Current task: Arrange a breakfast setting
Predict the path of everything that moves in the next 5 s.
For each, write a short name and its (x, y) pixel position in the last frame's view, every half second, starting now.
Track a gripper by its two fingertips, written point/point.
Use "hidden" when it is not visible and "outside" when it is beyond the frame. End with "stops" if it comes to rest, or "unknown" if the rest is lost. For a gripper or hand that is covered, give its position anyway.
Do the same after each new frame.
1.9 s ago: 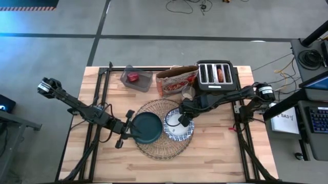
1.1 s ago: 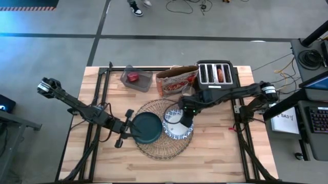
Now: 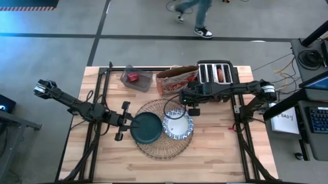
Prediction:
blue and white paper bowl: (178, 124) (178, 124) (178, 124) (178, 126) (179, 128) (180, 131) stops
robot's right gripper: (189, 100)/(189, 97) (188, 101)/(188, 99) (188, 101)/(188, 101) (182, 101)/(182, 101) (177, 105)/(177, 105) (176, 109)/(176, 109) (177, 109)/(177, 109) stops

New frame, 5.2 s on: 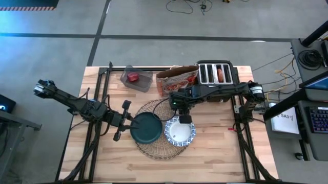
robot's left gripper: (141, 125)/(140, 128) (143, 126)/(142, 129) (145, 123)/(144, 125) (145, 116)/(145, 118) (146, 100)/(146, 102) (147, 100)/(148, 105) (146, 89)/(150, 97) (149, 91)/(153, 98) (150, 84)/(155, 90) (158, 85)/(162, 91) (160, 85)/(164, 91)
robot's right gripper: (180, 111)/(180, 108) (178, 103)/(178, 99) (181, 80)/(181, 75) (183, 77)/(183, 71) (185, 78)/(185, 78) (186, 76)/(186, 76) (187, 76)/(187, 76) (187, 79)/(187, 79) (189, 81)/(189, 81) (192, 79)/(191, 79) (191, 79)/(191, 79)

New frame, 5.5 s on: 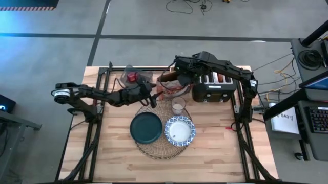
orange and white cereal bag: (175, 83) (175, 85) (176, 85) (175, 82) (170, 76) (163, 74) (156, 76) (150, 78) (144, 91) (140, 104) (142, 117)
robot's left gripper: (160, 85)/(163, 91) (161, 86)/(164, 92) (168, 91)/(169, 92) (164, 88)/(164, 88) (158, 80)/(158, 80) (149, 78)/(149, 78) (140, 78)/(140, 78) (134, 82)/(134, 82) (129, 92)/(129, 92) (129, 102)/(129, 102) (134, 113)/(134, 113)
robot's right gripper: (190, 79)/(190, 79) (184, 82)/(184, 82) (183, 83)/(183, 83) (184, 78)/(184, 78) (187, 69)/(187, 69) (193, 69)/(193, 69) (199, 77)/(199, 77) (197, 88)/(197, 88) (200, 99)/(200, 99) (202, 102)/(202, 102) (203, 103)/(203, 103)

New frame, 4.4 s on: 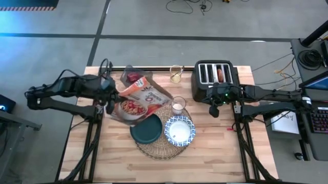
orange and white cereal bag: (140, 101) (141, 116) (146, 122) (148, 124) (149, 123) (158, 128) (157, 132) (159, 138) (163, 140) stops
robot's left gripper: (128, 99)/(128, 99) (134, 111)/(134, 111) (140, 116)/(140, 116) (143, 117)/(143, 117) (146, 117)/(146, 117) (152, 125)/(152, 125) (152, 127)/(152, 127) (156, 132)/(156, 132) (160, 133)/(160, 133) stops

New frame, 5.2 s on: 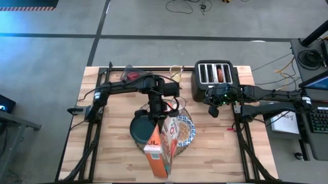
orange and white cereal bag: (162, 141) (162, 140) (162, 139) (164, 138) (165, 138) (165, 137) (162, 136) (158, 126) (154, 117) (147, 106) (141, 86)
robot's left gripper: (160, 133)/(160, 133) (160, 132)/(160, 132) (161, 131)/(161, 131) (162, 129)/(162, 129) (163, 129)/(163, 129) (163, 130)/(163, 130) (158, 134)/(158, 134) (149, 139)/(149, 139) (138, 126)/(138, 126) (130, 112)/(130, 112) (129, 92)/(129, 92)

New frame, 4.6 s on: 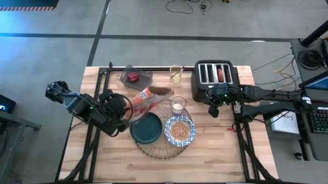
orange and white cereal bag: (145, 104) (140, 81) (130, 79) (120, 77) (110, 73) (107, 70) stops
robot's left gripper: (130, 108)/(130, 108) (128, 89)/(128, 89) (119, 82)/(119, 82) (112, 83)/(112, 83) (104, 79)/(104, 79) (102, 76)/(102, 76) (108, 77)/(108, 77) (112, 83)/(112, 83) (110, 82)/(110, 82) (110, 82)/(110, 82) (108, 86)/(112, 86)

